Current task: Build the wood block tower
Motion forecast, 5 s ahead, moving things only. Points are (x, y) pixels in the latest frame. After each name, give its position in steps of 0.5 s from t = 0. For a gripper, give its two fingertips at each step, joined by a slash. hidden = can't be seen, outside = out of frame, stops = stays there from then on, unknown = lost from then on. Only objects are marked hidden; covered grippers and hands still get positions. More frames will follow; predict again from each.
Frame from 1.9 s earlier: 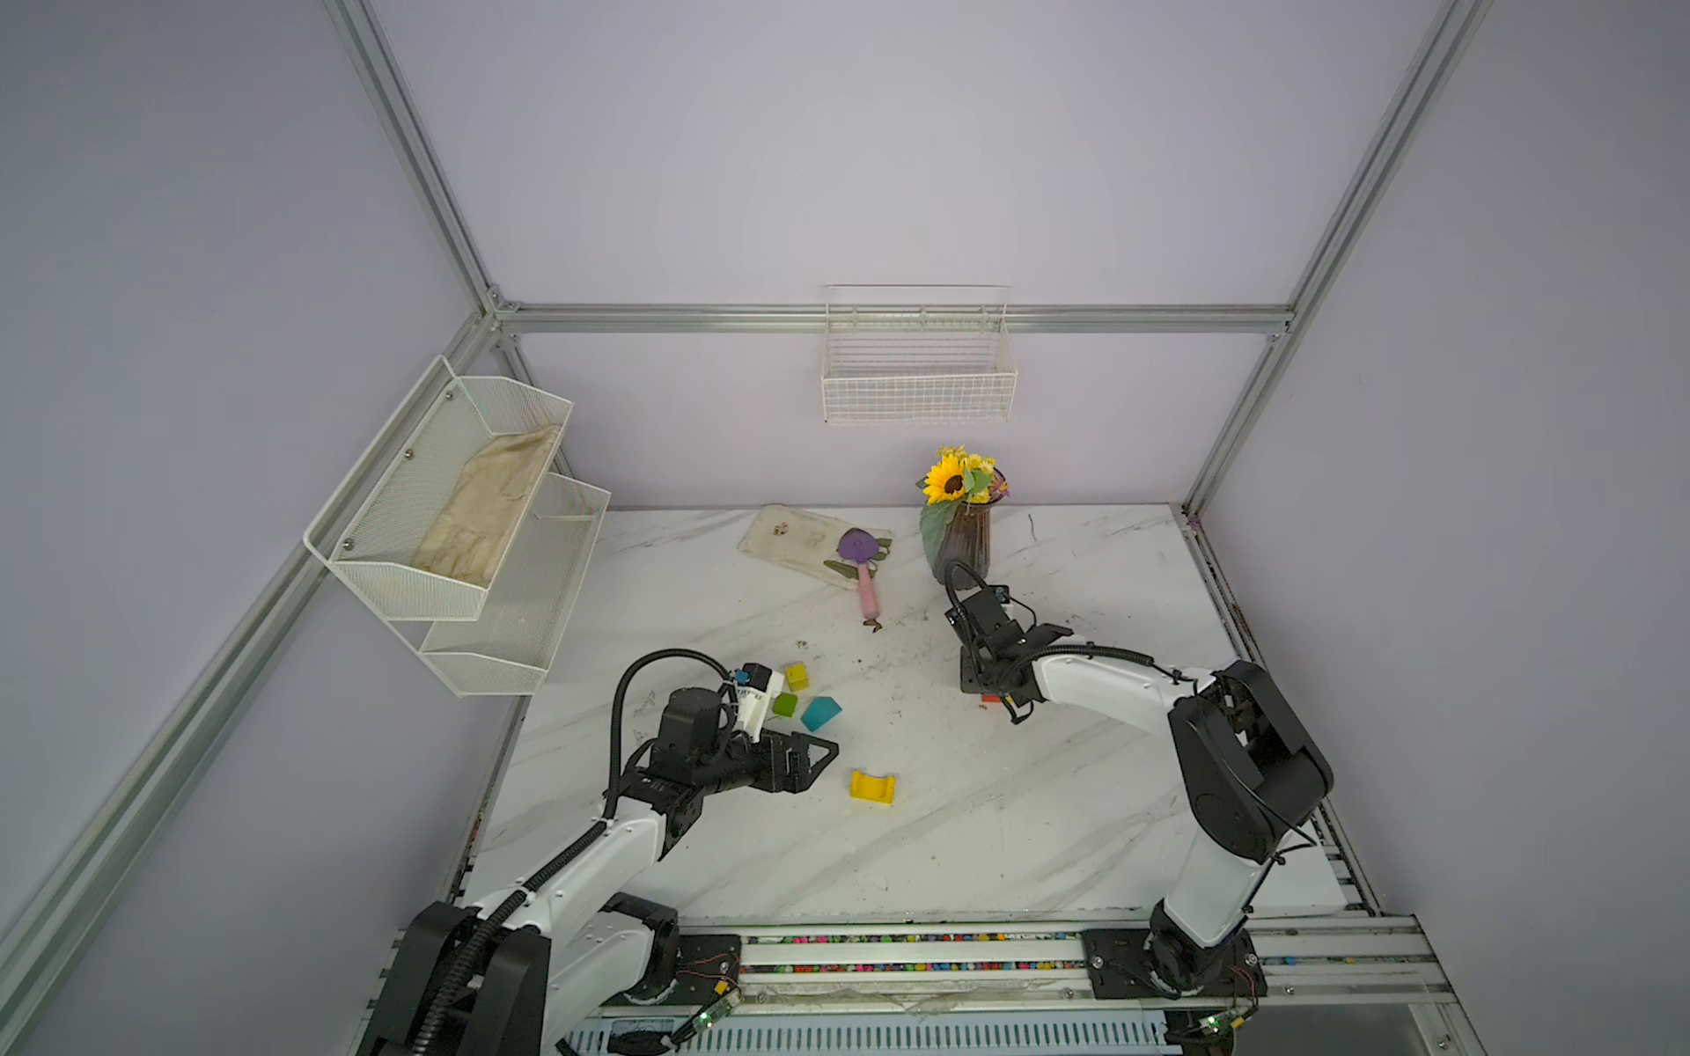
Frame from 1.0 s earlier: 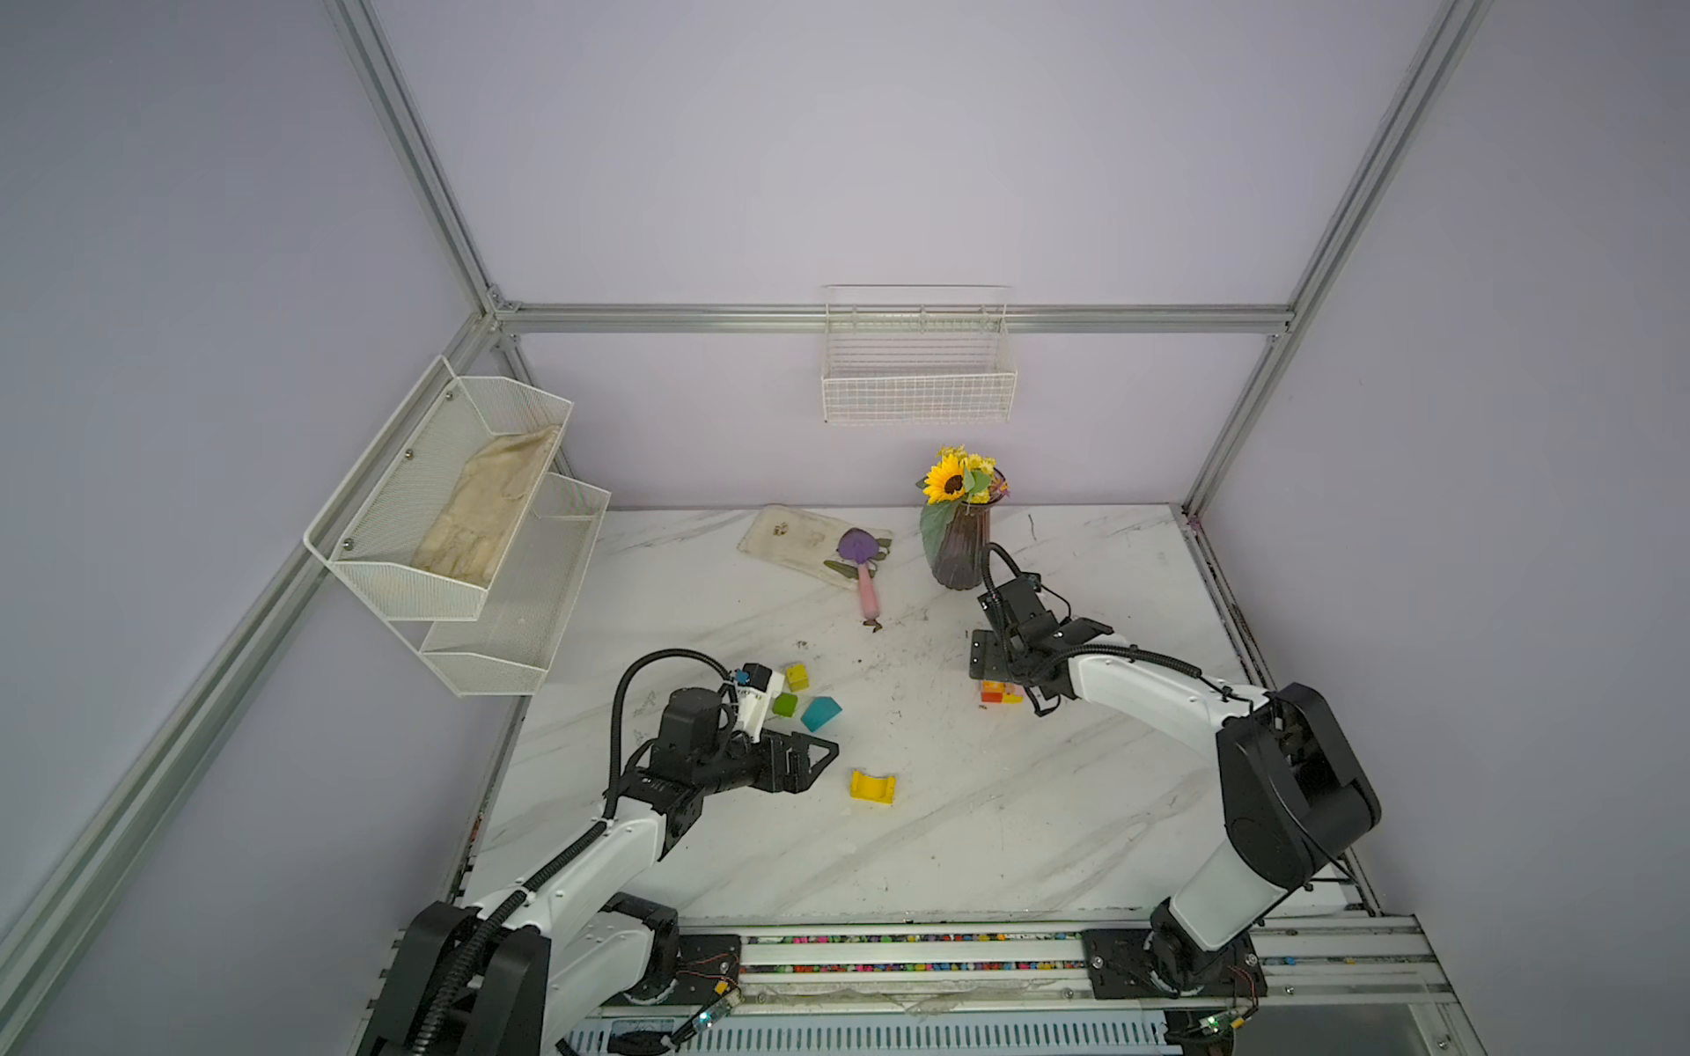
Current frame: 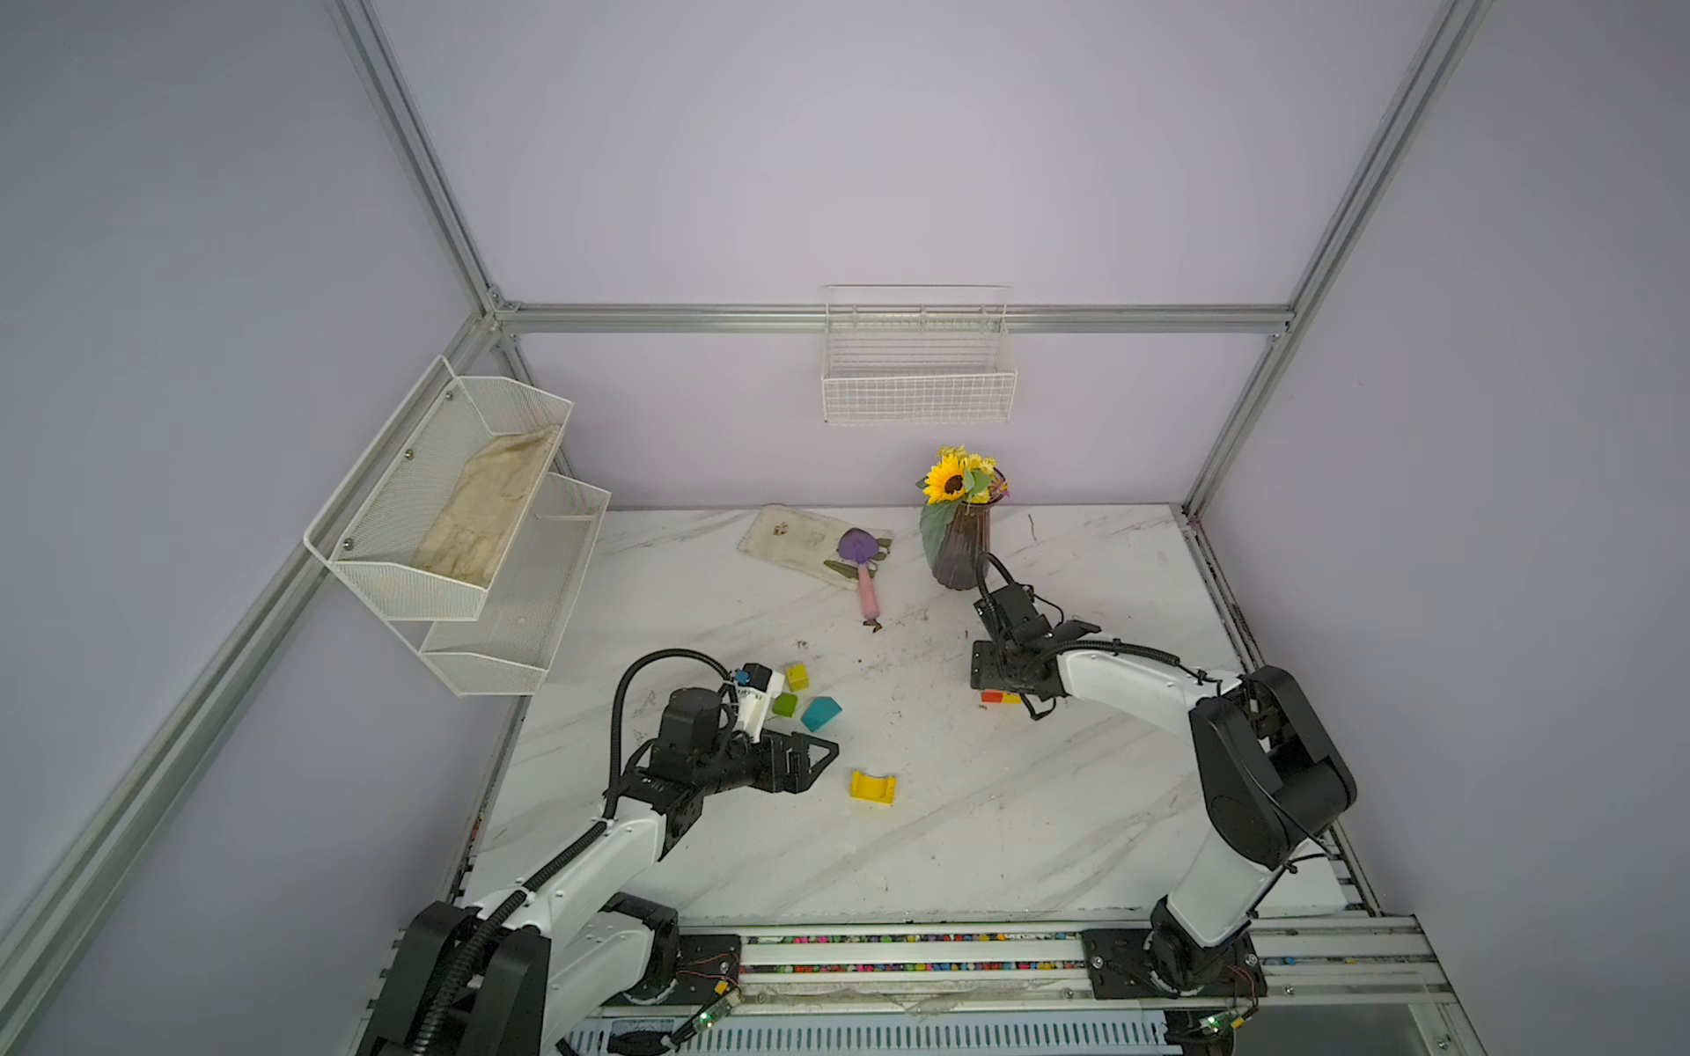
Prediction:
robot's right gripper: (982, 666)/(1030, 667) (986, 666)/(1026, 667) (987, 666)/(1025, 666) (983, 667)/(1030, 667) (987, 666)/(1024, 664) (981, 665)/(1029, 664) (1047, 636)/(1071, 640) (1057, 666)/(1072, 670) (1044, 667)/(1057, 670) stops

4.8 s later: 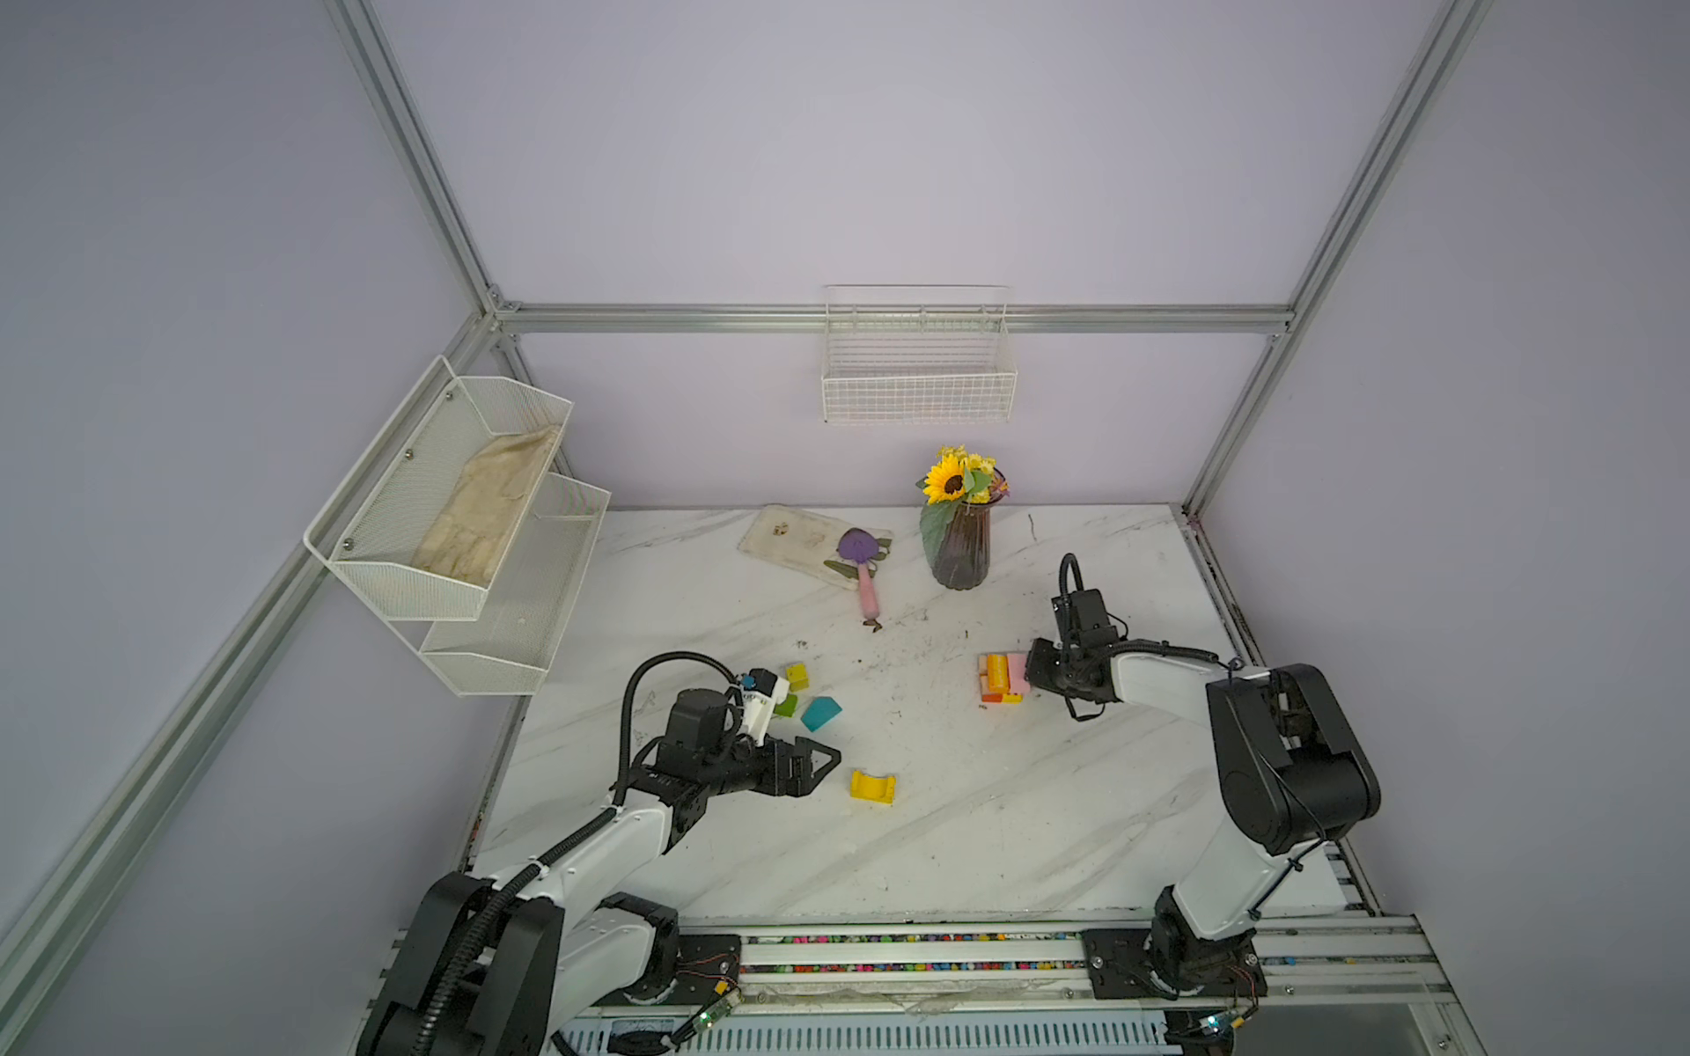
robot's left gripper: (795, 750)/(839, 757) (795, 750)/(839, 757) (796, 751)/(840, 758) (796, 751)/(840, 758) (796, 750)/(840, 757) (796, 750)/(840, 757) (796, 750)/(840, 757) (796, 750)/(840, 757) (749, 735)/(806, 737) (681, 724)/(746, 710) (676, 736)/(742, 719)
robot's right gripper: (1033, 666)/(1045, 669) (1033, 674)/(1046, 677) (1028, 677)/(1040, 680) (1032, 682)/(1049, 686) (1034, 677)/(1052, 681) (1029, 670)/(1047, 674) (1026, 666)/(1042, 670) (1029, 664)/(1056, 670) (983, 639)/(1021, 640) (873, 753)/(902, 742) (874, 774)/(901, 764)

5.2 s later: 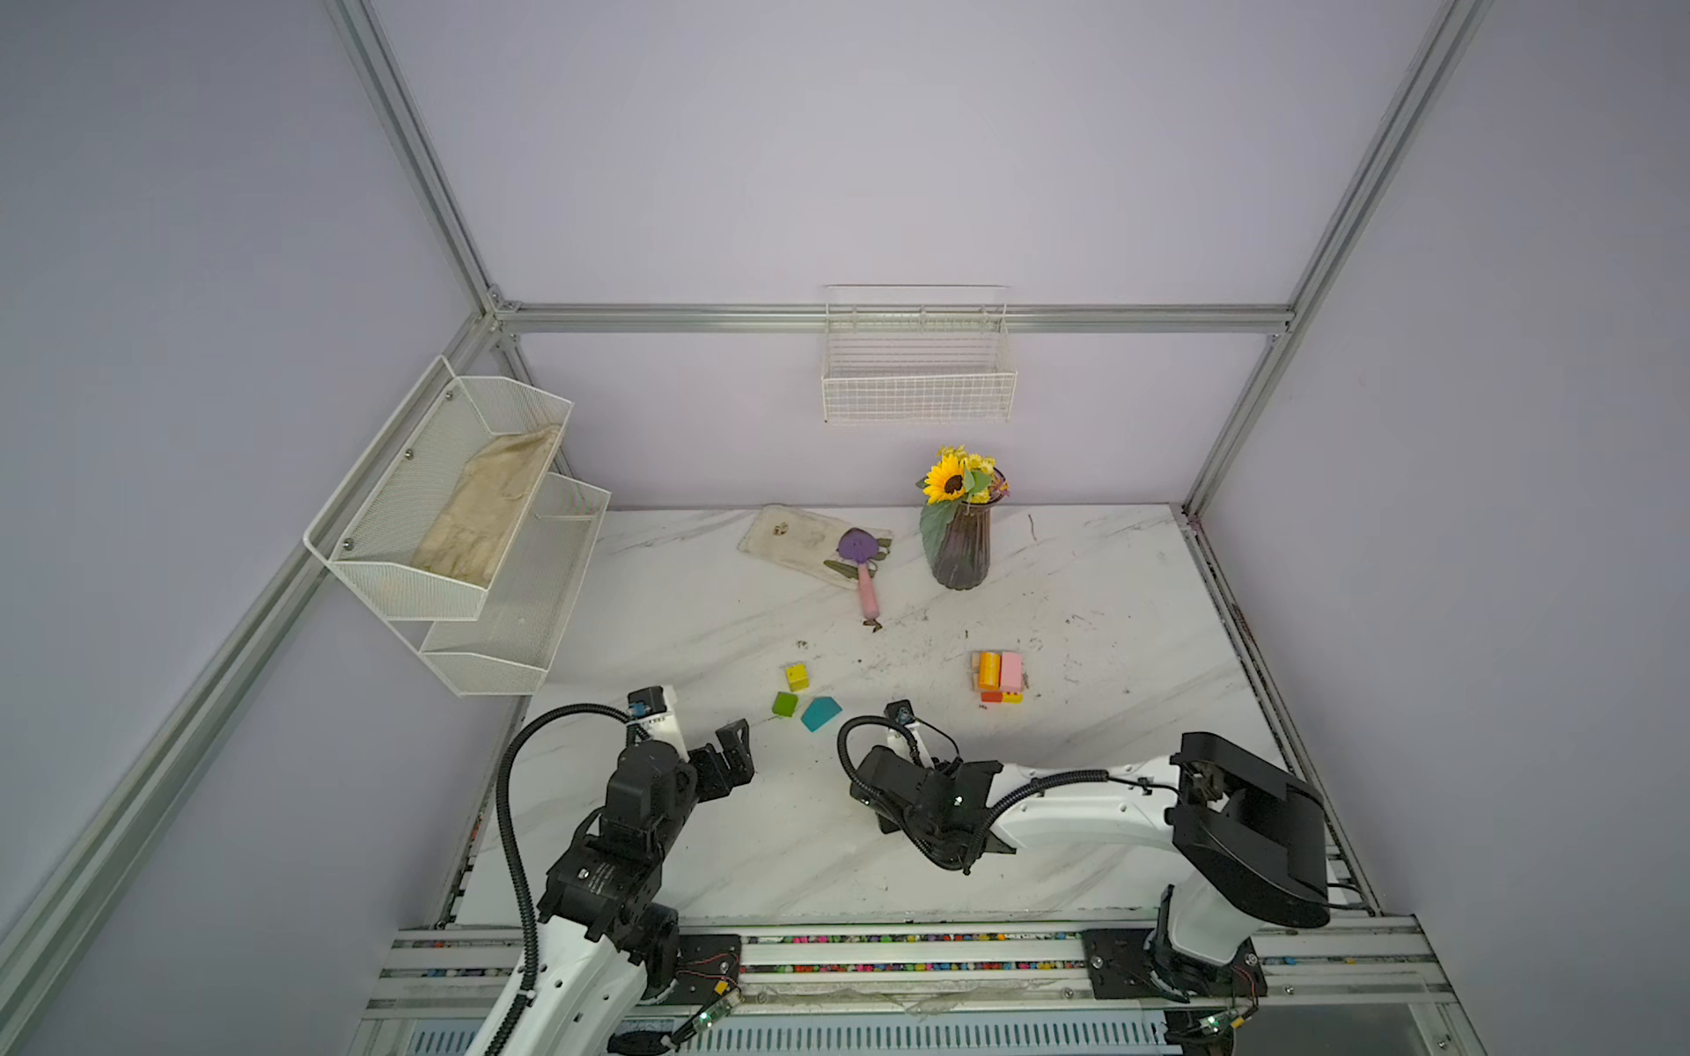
robot's left gripper: (681, 741)/(746, 724) (692, 742)/(756, 727) (696, 741)/(760, 727) (702, 740)/(765, 727) (701, 738)/(764, 725) (695, 735)/(758, 722) (695, 737)/(759, 723) (696, 736)/(759, 723) (718, 730)/(778, 724) (728, 726)/(787, 724) (734, 727)/(792, 725)
robot's right gripper: (879, 781)/(906, 772) (881, 781)/(897, 775) (882, 770)/(890, 767) (868, 758)/(897, 748) (828, 706)/(859, 697) (802, 684)/(832, 675) (777, 677)/(807, 667) (787, 672)/(804, 667) (837, 646)/(857, 641) (971, 631)/(992, 632) (1000, 647)/(1021, 648)

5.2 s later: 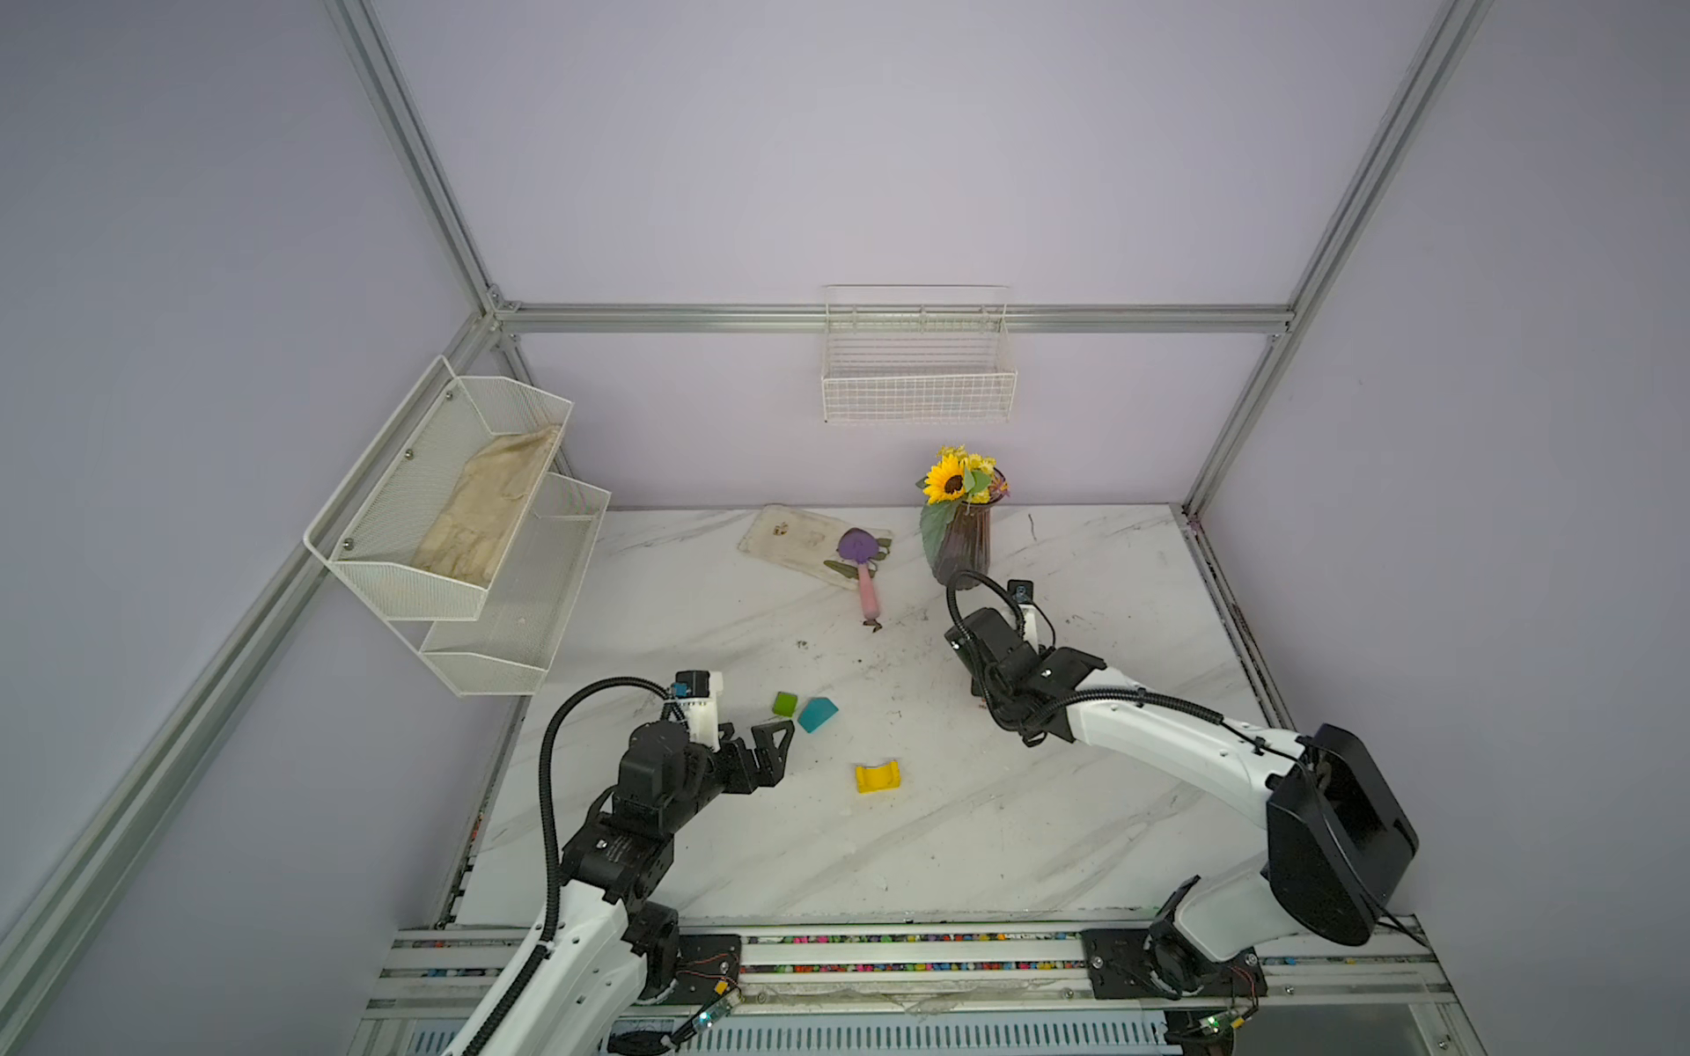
robot's left gripper: (734, 726)/(792, 725) (735, 727)/(792, 726) (735, 728)/(793, 727) (735, 728)/(793, 727) (735, 728)/(793, 727) (734, 728)/(792, 727) (734, 728)/(792, 727) (734, 728)/(792, 727) (732, 728)/(790, 725) (677, 746)/(741, 723) (658, 739)/(722, 710)
robot's right gripper: (1000, 651)/(1020, 652) (1002, 661)/(1021, 661) (996, 653)/(1014, 655) (991, 651)/(1010, 653) (991, 651)/(1009, 654) (989, 651)/(1007, 654) (992, 656)/(1010, 659) (986, 658)/(1017, 663) (963, 640)/(1017, 643) (837, 694)/(888, 669) (818, 707)/(867, 682)

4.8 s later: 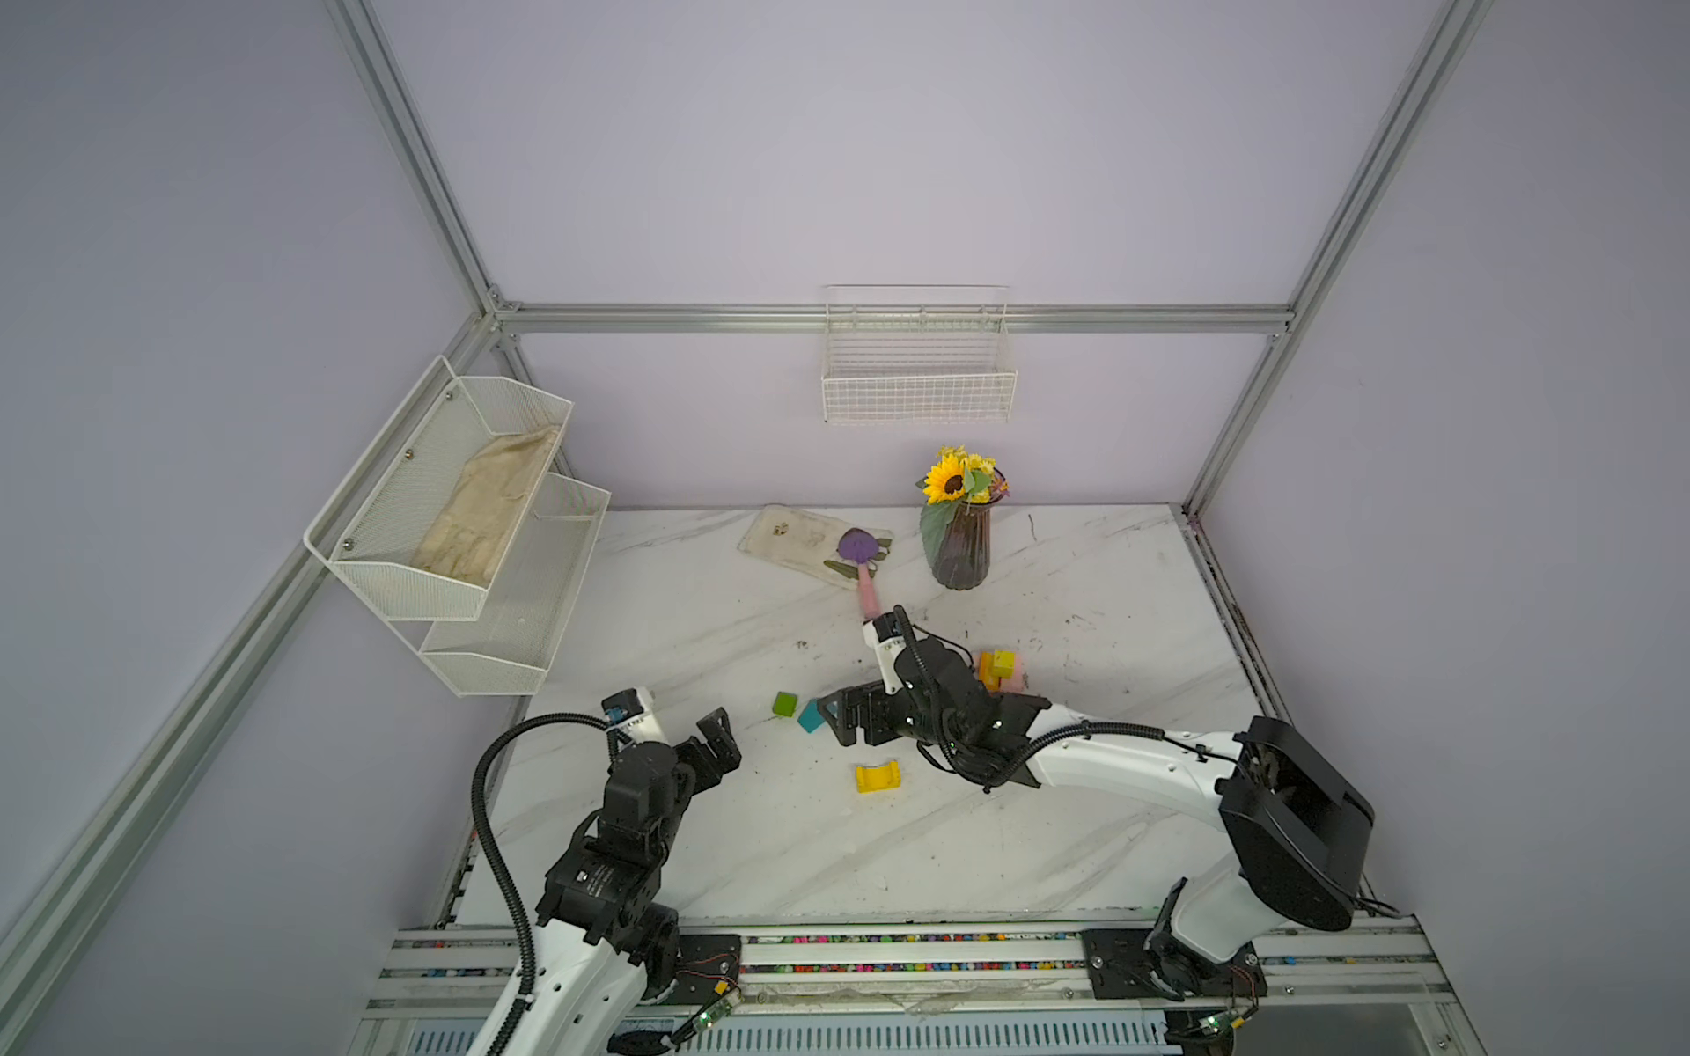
robot's left gripper: (661, 741)/(725, 712) (660, 744)/(724, 715) (668, 749)/(732, 722) (670, 747)/(733, 720) (674, 746)/(737, 720) (677, 746)/(740, 721) (707, 737)/(768, 723) (728, 747)/(788, 738) (763, 727)/(814, 736) (785, 736)/(829, 750) (784, 736)/(828, 750)
robot's right gripper: (819, 703)/(869, 684) (784, 710)/(833, 682) (782, 713)/(823, 683) (777, 705)/(806, 681) (782, 698)/(804, 680) (786, 688)/(801, 677) (827, 685)/(843, 675) (943, 636)/(964, 633) (1027, 630)/(1048, 632) (1011, 643)/(1032, 644) (997, 654)/(1017, 654)

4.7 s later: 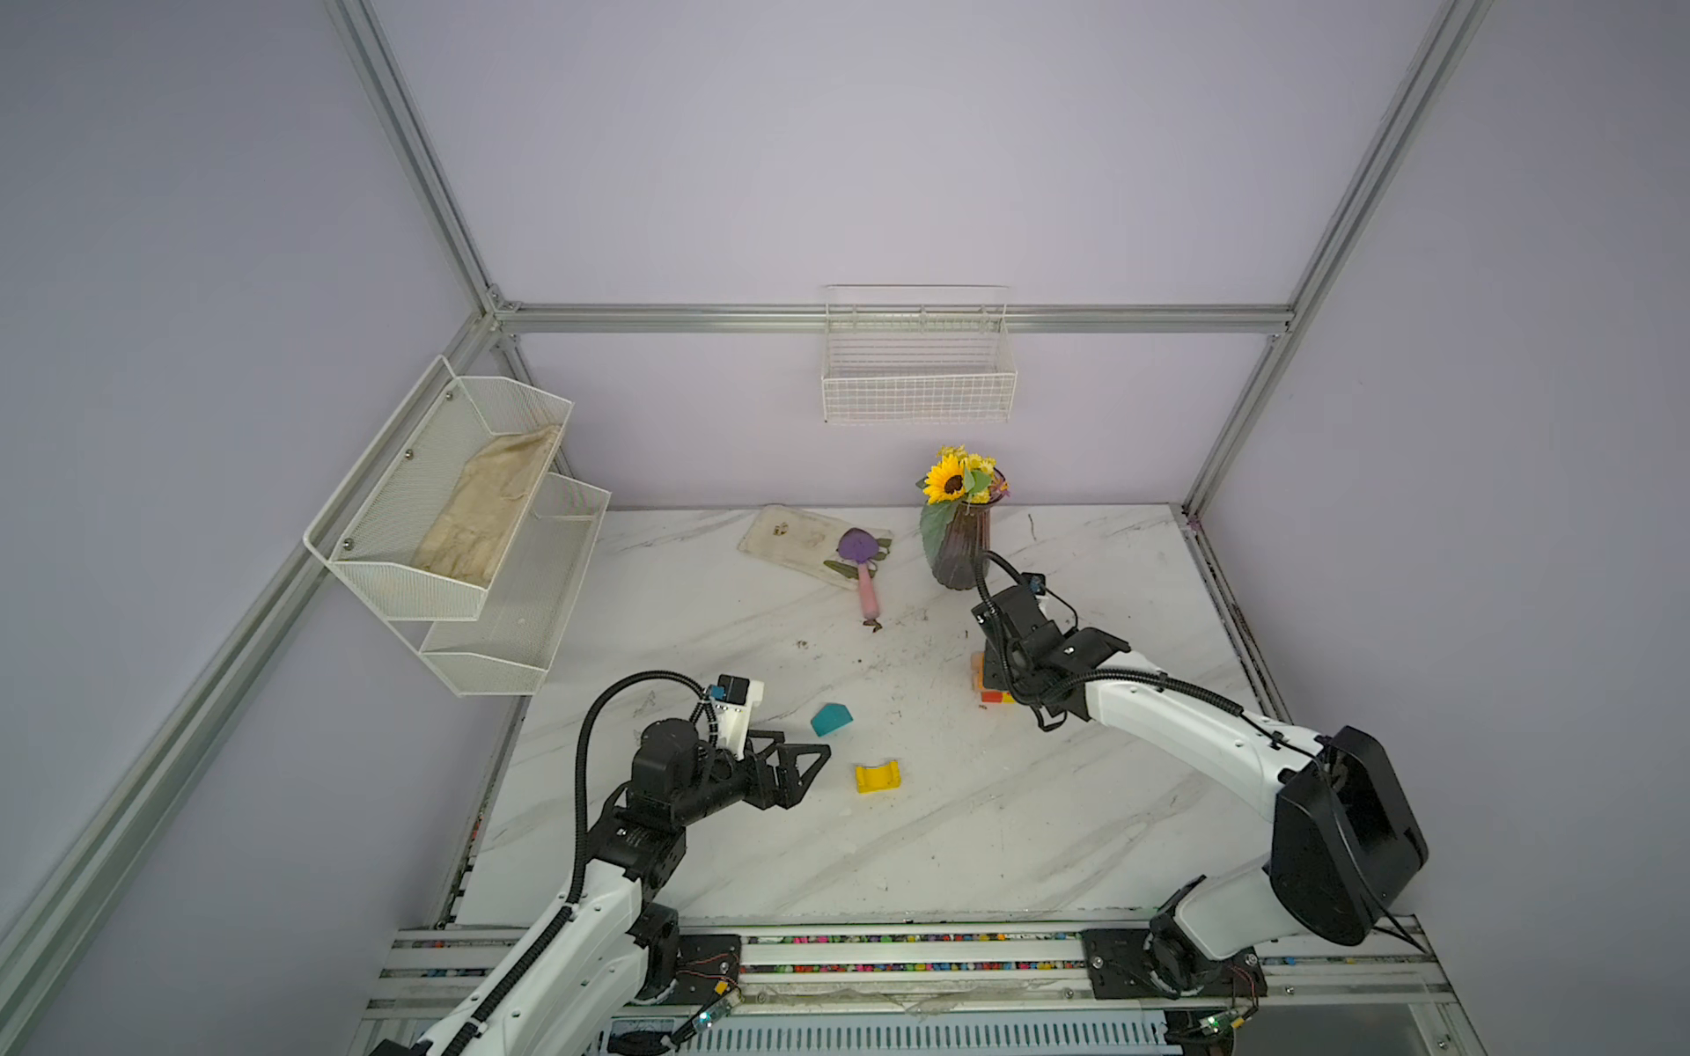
robot's right gripper: (1002, 654)/(1022, 655) (996, 655)/(1015, 656) (993, 653)/(1012, 654) (992, 653)/(1011, 655) (991, 653)/(1013, 655) (987, 652)/(1019, 656) (1003, 618)/(1059, 626) (891, 680)/(943, 662) (866, 754)/(903, 734) (882, 772)/(909, 761) (880, 766)/(892, 762)

